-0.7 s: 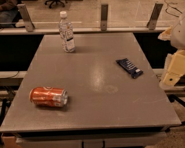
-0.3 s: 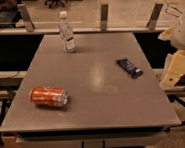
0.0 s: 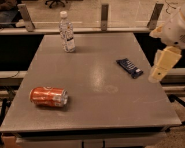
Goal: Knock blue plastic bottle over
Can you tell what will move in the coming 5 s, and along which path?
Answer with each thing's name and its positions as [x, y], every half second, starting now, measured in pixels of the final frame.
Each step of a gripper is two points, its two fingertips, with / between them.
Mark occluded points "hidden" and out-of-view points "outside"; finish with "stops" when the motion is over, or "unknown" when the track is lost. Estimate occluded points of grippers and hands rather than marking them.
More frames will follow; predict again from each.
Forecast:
clear plastic water bottle: [67, 34] [67, 34] [67, 34] [67, 34] [67, 34] [67, 34] [67, 34] [67, 34] [67, 34] [67, 33] [72, 28]
robot gripper with yellow fingers: [153, 80]/[151, 35] [131, 65]/[135, 26] [117, 57]/[125, 20] [107, 51]/[117, 18] [94, 48]/[106, 19] [81, 45]/[96, 20] [70, 43]/[84, 23] [60, 41]/[73, 25] [55, 39]/[65, 25] [57, 35]/[62, 30] [63, 31]/[66, 26]

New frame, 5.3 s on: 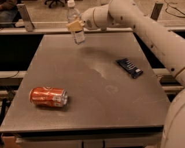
clear plastic water bottle: [76, 24] [79, 22] [81, 28] [81, 38] [82, 47] [80, 52] [78, 55] [75, 57] [72, 57] stops
robot gripper with yellow fingers: [67, 27]/[70, 23] [71, 27]/[74, 23] [74, 34]/[76, 29] [76, 44]/[77, 38] [78, 54]/[79, 47] [76, 60]/[77, 52] [73, 64]/[75, 55] [71, 67]/[71, 48] [72, 69]/[70, 41] [78, 64]/[77, 37] [90, 55]/[95, 28]

